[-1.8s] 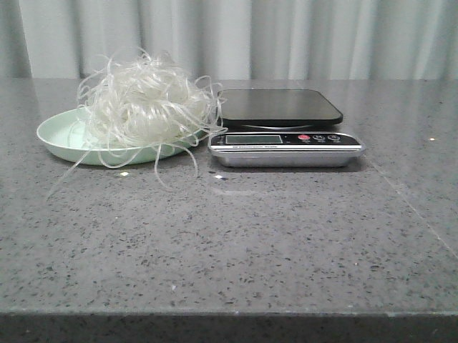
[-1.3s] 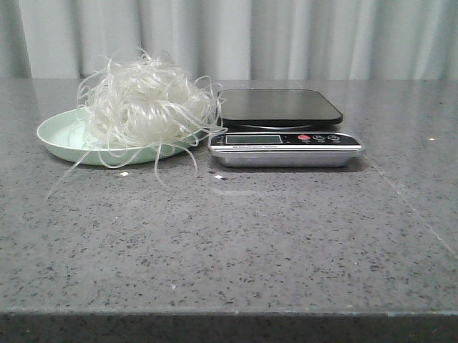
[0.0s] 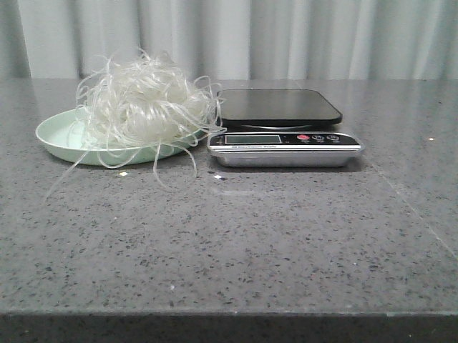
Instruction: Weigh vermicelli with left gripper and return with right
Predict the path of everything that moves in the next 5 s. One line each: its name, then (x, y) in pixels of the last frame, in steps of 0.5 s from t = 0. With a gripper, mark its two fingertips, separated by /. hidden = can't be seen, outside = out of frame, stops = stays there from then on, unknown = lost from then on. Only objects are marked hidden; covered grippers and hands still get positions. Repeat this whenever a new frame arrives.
white vermicelli bundle: (148, 106) (148, 106) (148, 106) (153, 108) (191, 66) (244, 58) (262, 73) (265, 71) stops
left gripper: outside outside (84, 58)/(155, 53) (108, 80)/(158, 78) outside (235, 26)/(269, 18) (239, 53)/(300, 45) outside outside outside outside

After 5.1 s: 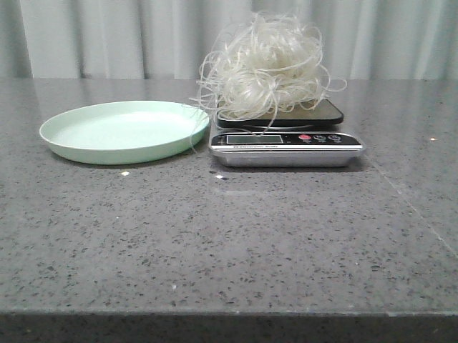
white vermicelli bundle: (266, 70) (266, 70) (266, 70) (266, 70) (266, 70) (266, 70) (265, 80) (239, 52) (142, 66) (144, 87) (145, 106)

